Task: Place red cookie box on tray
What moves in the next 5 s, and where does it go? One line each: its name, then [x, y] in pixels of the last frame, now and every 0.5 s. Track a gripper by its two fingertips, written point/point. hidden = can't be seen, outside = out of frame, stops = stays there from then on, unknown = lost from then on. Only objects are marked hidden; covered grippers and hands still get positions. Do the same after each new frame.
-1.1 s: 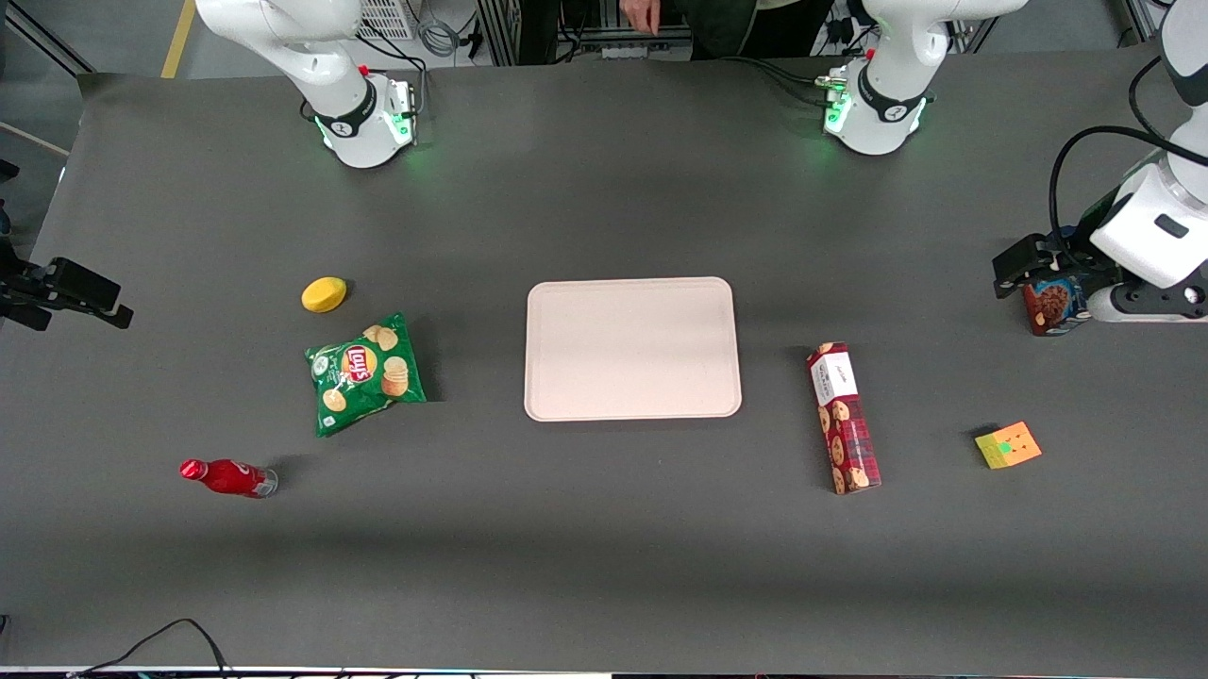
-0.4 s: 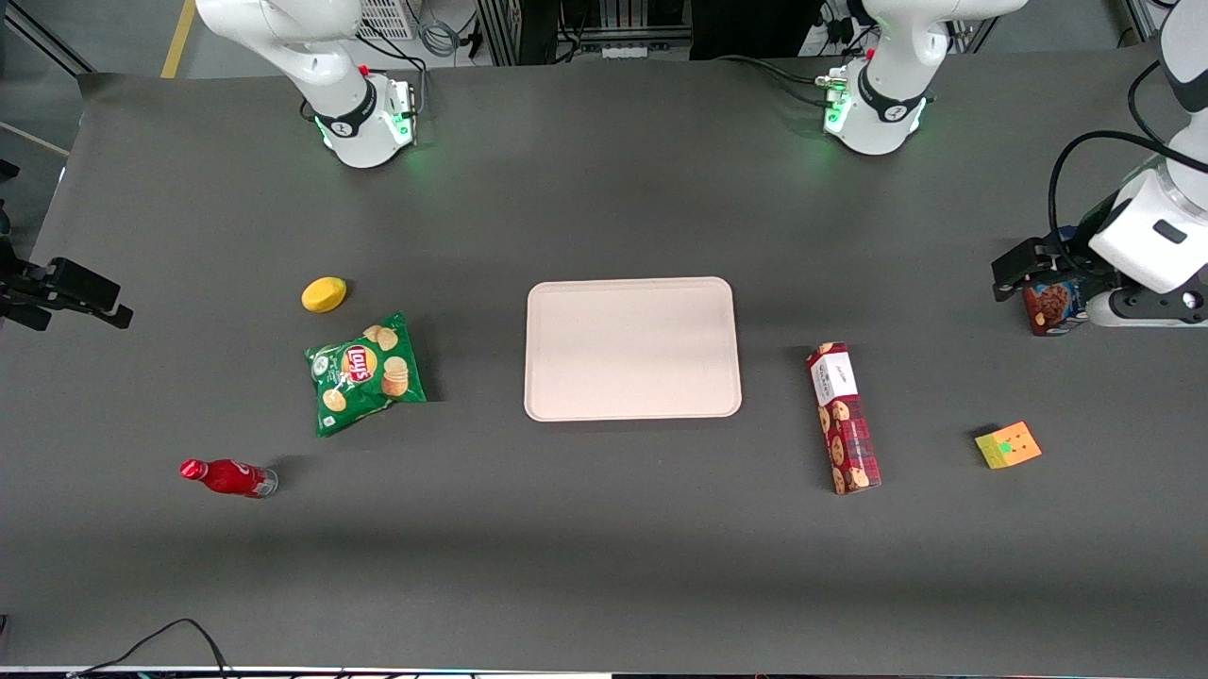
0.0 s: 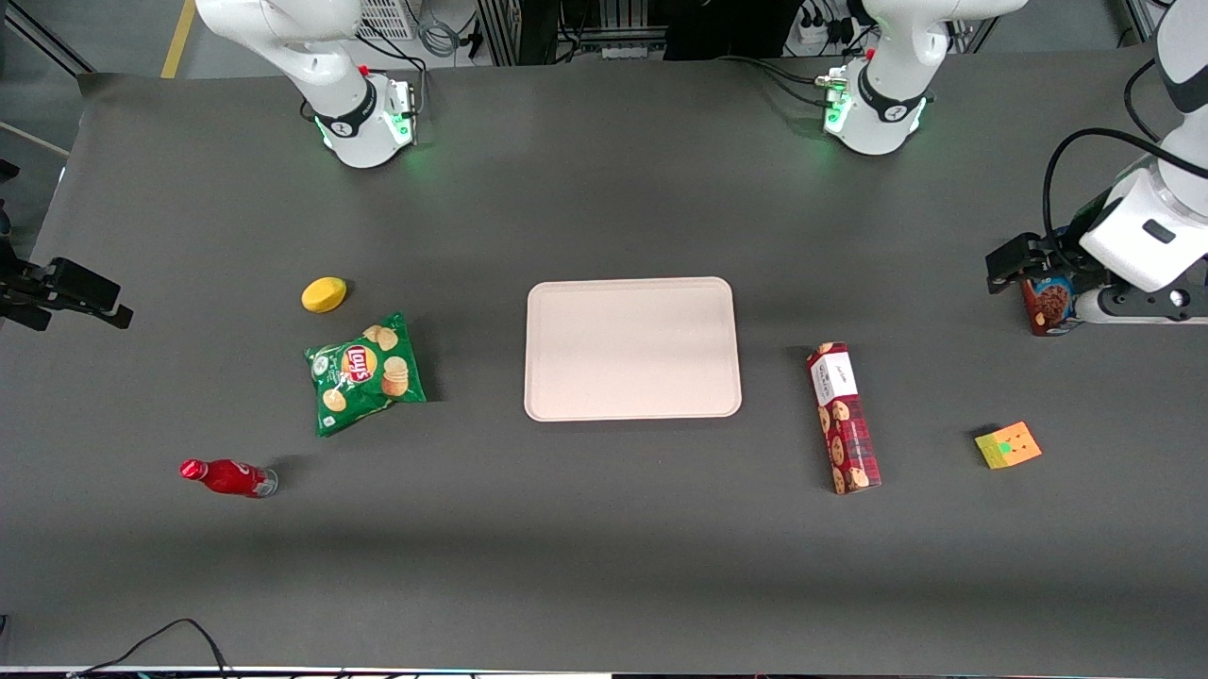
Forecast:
red cookie box: [844, 417] [844, 417] [844, 417] [844, 417] [844, 417] [844, 417] [844, 417] [843, 416] [842, 414] [865, 379] [824, 317]
gripper: [993, 287]/[1071, 287] [964, 284]/[1039, 286] [900, 329]/[966, 329] [860, 357]/[918, 355] [835, 380]/[888, 378] [824, 400]/[875, 400] [814, 410]/[863, 409] [823, 414]/[848, 414] [828, 411]/[842, 411] [856, 381]/[875, 381] [815, 316]/[834, 314]

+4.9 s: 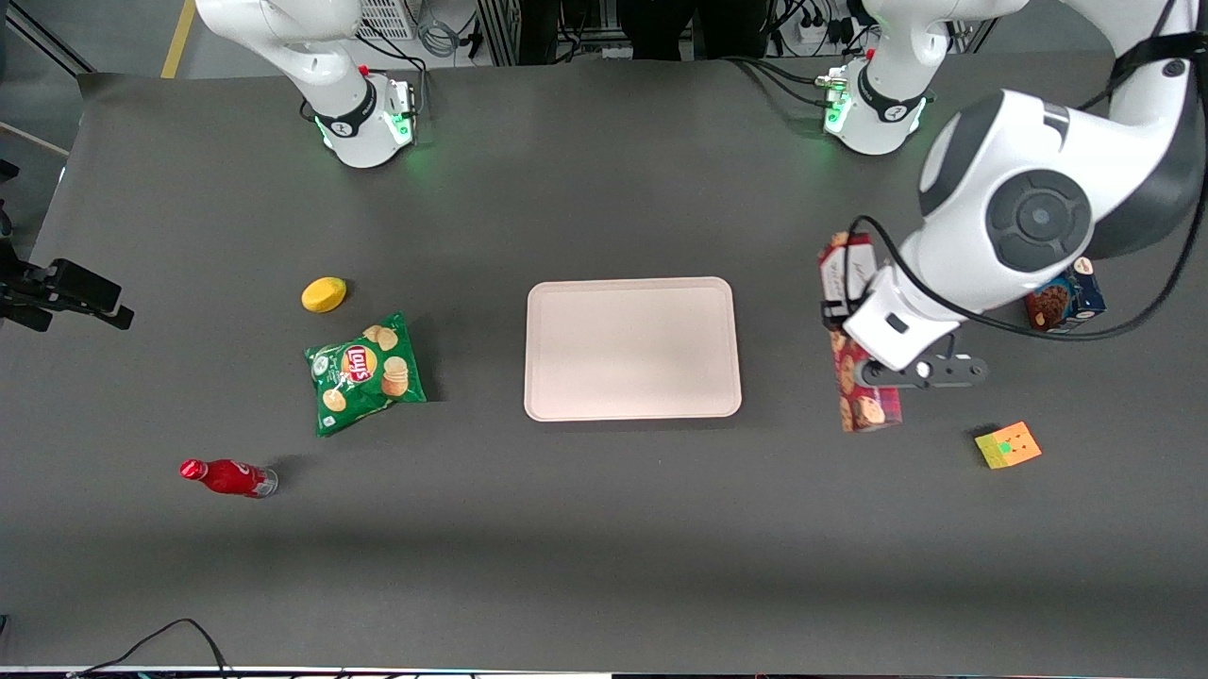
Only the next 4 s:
red cookie box: [859, 332] [737, 282] [708, 301] [698, 324] [697, 336] stops
gripper: [845, 330]/[864, 329] [720, 281]/[738, 278] [686, 298]/[702, 297] [690, 326]/[704, 324] [684, 334]/[697, 333] [683, 335]/[701, 334] [669, 336]/[718, 333] [669, 342]/[720, 337] [669, 267]/[738, 266]

